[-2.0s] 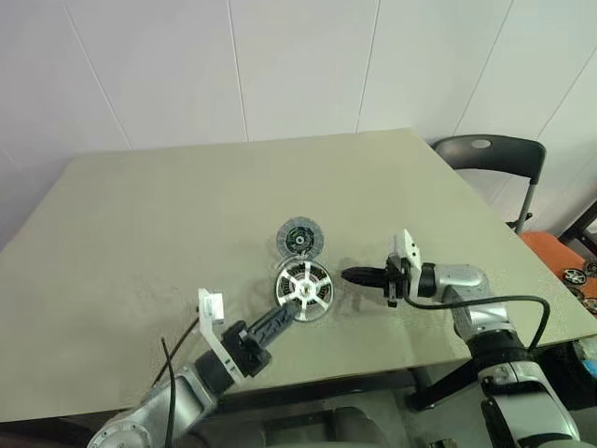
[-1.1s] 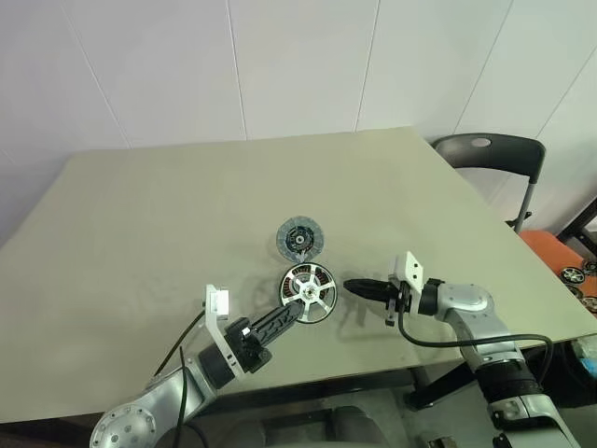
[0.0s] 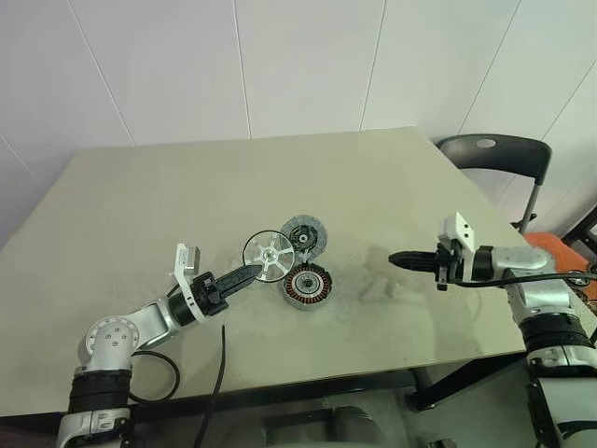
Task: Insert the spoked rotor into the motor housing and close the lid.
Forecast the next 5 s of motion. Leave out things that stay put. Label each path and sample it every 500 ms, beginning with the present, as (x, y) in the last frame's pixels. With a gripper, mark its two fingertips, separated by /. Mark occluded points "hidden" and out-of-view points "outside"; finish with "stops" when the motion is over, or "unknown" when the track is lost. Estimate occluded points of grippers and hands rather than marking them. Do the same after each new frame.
silver spoked rotor: (269, 256) (270, 261) (276, 265) (289, 267) (299, 272) (305, 276) (306, 280) (307, 278) (309, 275) (307, 282) (306, 285)
left gripper: (261, 267)/(260, 272) (263, 271)/(262, 276) (268, 273)/(268, 278) (281, 275)/(281, 280) (292, 279)/(291, 284) (298, 282)/(298, 287) (299, 285)/(298, 290) (301, 283)/(300, 287) (300, 276)/(298, 282) (287, 275)/(285, 281) (272, 283)/(271, 292)
right gripper: (388, 257)/(389, 260) (395, 260)/(396, 263) (398, 263)/(399, 267) (386, 265)/(387, 269) (381, 266)/(382, 270) (381, 267)/(382, 271) (381, 266)/(382, 270) (381, 266)/(382, 270) (381, 266)/(382, 270) (381, 262)/(382, 266) (380, 255)/(381, 258)

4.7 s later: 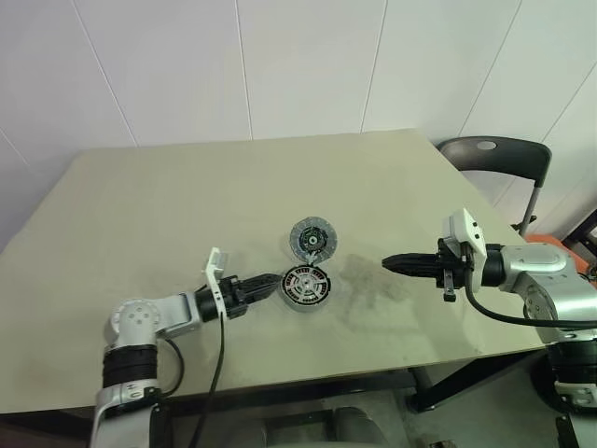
silver spoked rotor: (306, 285) (307, 285) (307, 285) (303, 285) (299, 287) (301, 287) (299, 287) (296, 287) stops
round motor housing: (305, 288) (306, 288) (306, 288) (302, 289) (298, 290) (299, 290) (298, 290) (295, 290) stops
round lid with circuit board: (313, 240) (315, 240) (316, 240) (310, 241) (301, 240) (301, 240) (299, 241) stops
left gripper: (282, 276)/(279, 283) (266, 288)/(265, 299) (251, 300)/(251, 314) (245, 304)/(246, 321) (252, 296)/(255, 312) (256, 291)/(259, 306) (259, 289)/(262, 304) (260, 289)/(263, 304) (259, 291)/(262, 306) (257, 289)/(260, 304) (254, 288)/(258, 303)
right gripper: (382, 261)/(382, 265) (379, 250)/(380, 254) (376, 239)/(377, 243) (354, 228)/(355, 232) (305, 240)/(306, 244) (321, 239)/(322, 243) (315, 248)/(316, 251) (298, 268)/(299, 272) (295, 273)/(296, 276) (281, 252)/(282, 256) (283, 270)/(284, 274)

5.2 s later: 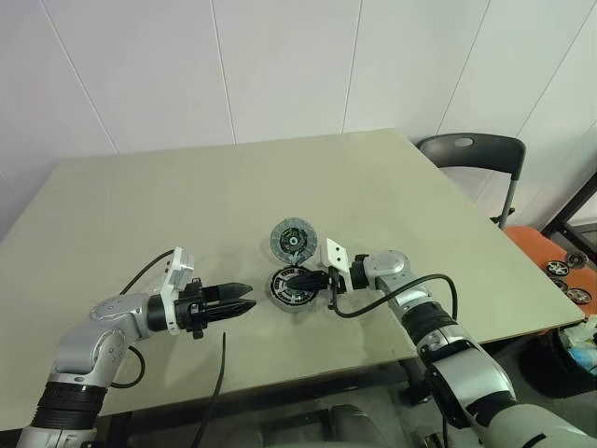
right gripper: (285, 282)/(286, 286) (287, 277)/(288, 281) (292, 247)/(293, 251) (329, 244)/(331, 246) (335, 273)/(338, 274) (327, 273)/(331, 275) (314, 270)/(328, 278) (305, 288)/(320, 294) (301, 288)/(317, 293) (307, 297)/(325, 302) (305, 293)/(321, 298)

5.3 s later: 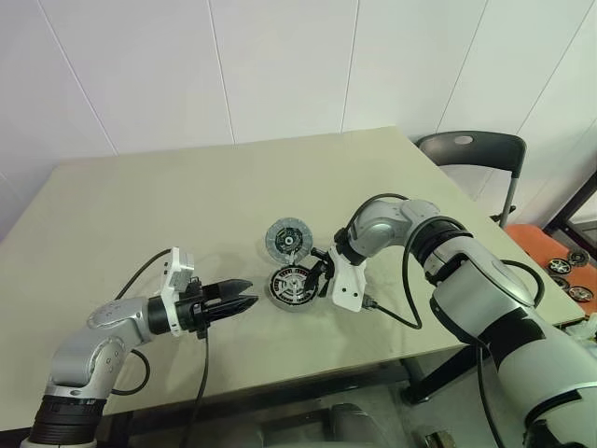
silver spoked rotor: (294, 285) (287, 295) (285, 298) (290, 298) (294, 299) (294, 299) (296, 299) (295, 299) (295, 299) (293, 299) (289, 295)
round motor housing: (293, 288) (286, 299) (285, 301) (290, 302) (293, 302) (294, 302) (295, 302) (294, 302) (294, 302) (292, 302) (288, 300)
round lid with circuit board: (289, 241) (253, 266) (243, 274) (246, 277) (249, 279) (248, 281) (250, 281) (249, 281) (249, 281) (247, 280) (249, 269)
left gripper: (253, 284)/(258, 298) (254, 284)/(258, 298) (255, 284)/(259, 298) (255, 285)/(259, 298) (259, 280)/(262, 293) (229, 237)/(236, 252) (233, 244)/(239, 258) (229, 249)/(233, 264) (229, 253)/(233, 269) (232, 256)/(236, 271) (233, 256)/(238, 271)
right gripper: (304, 290)/(319, 296) (306, 290)/(314, 294) (308, 289)/(312, 293) (328, 282)/(333, 285) (323, 270)/(327, 273) (304, 273)/(312, 276) (288, 272)/(311, 285) (308, 288)/(329, 301) (311, 290)/(333, 303) (310, 291)/(323, 300) (309, 293)/(316, 299)

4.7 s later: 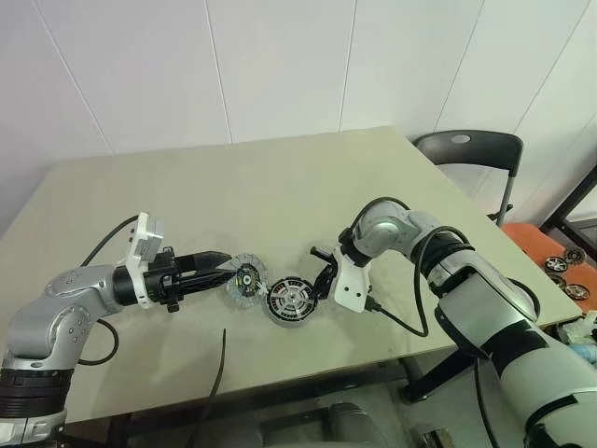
silver spoked rotor: (292, 299) (287, 293) (305, 276) (347, 268) (324, 272) (279, 280) (288, 285) (288, 292) stops
round motor housing: (291, 302) (286, 298) (304, 281) (345, 273) (324, 276) (277, 287) (287, 291) (287, 296) stops
round lid with circuit board: (246, 280) (250, 262) (276, 241) (327, 231) (316, 230) (288, 242) (289, 244) stops
left gripper: (232, 257)/(237, 272) (233, 255)/(238, 271) (237, 251)/(242, 266) (244, 249)/(249, 264) stops
right gripper: (312, 294)/(318, 300) (308, 292)/(314, 299) (321, 279)/(328, 285) (358, 274)/(365, 280) (334, 277)/(340, 283) (290, 283)/(296, 290) (301, 288)/(308, 295) (305, 290)/(316, 300) (308, 282)/(325, 299) (310, 280)/(330, 293) (304, 282)/(324, 294)

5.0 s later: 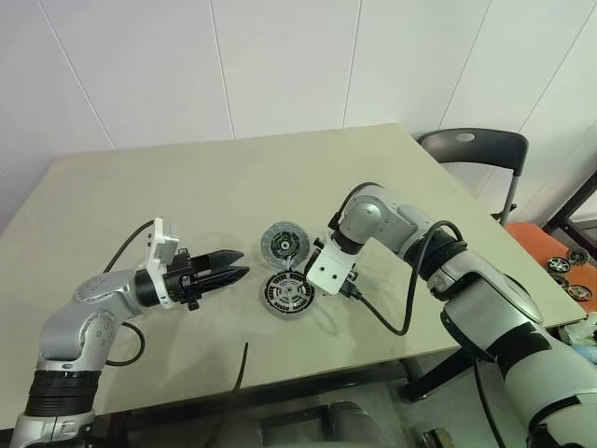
silver spoked rotor: (289, 292) (289, 292) (286, 292) (290, 284) (332, 262) (330, 285) (333, 293) stops
round motor housing: (287, 296) (287, 296) (285, 296) (287, 288) (330, 266) (327, 288) (331, 297) stops
round lid with circuit board: (285, 245) (285, 245) (283, 245) (306, 242) (329, 249) (340, 247) (360, 254) hidden (358, 252) stops
left gripper: (244, 254)/(250, 268) (244, 256)/(250, 271) (243, 255)/(248, 270) (242, 254)/(248, 269) (244, 249)/(250, 264) (253, 245)/(258, 259) (250, 253)/(256, 267) stops
right gripper: (304, 282)/(324, 294) (301, 290)/(321, 301) (304, 292)/(312, 298) (307, 288)/(313, 294) (344, 269)/(351, 274) (348, 282)/(354, 287) (346, 283)/(355, 292) (340, 276)/(359, 287) (342, 288)/(366, 305) (349, 287)/(374, 310) (348, 288)/(368, 307)

